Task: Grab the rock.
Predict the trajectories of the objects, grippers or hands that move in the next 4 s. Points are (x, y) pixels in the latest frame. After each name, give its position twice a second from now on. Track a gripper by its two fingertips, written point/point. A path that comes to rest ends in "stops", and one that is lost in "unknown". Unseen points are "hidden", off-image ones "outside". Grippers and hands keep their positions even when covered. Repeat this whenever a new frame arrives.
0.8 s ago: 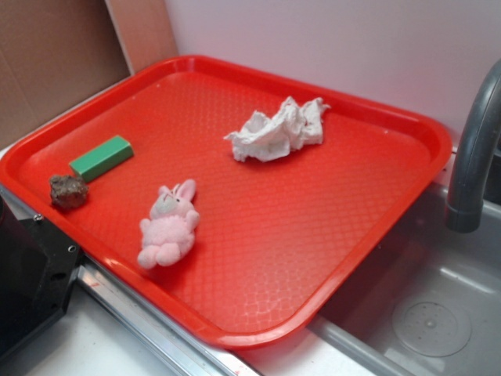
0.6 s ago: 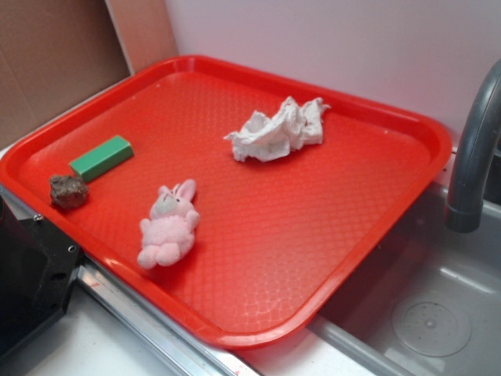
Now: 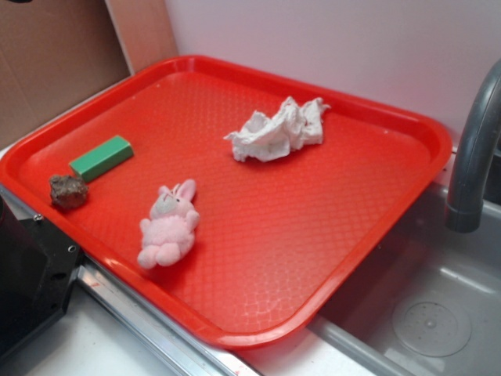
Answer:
brown rock: (68, 191) (68, 191) (68, 191) (68, 191) (68, 191) (68, 191) (65, 188) (62, 185) (81, 149)
black robot gripper: outside outside outside (33, 118)/(79, 144) (31, 156)/(81, 190) (36, 174)/(83, 211) (40, 182)/(80, 212) (45, 190)/(78, 213) (63, 154)/(102, 178)

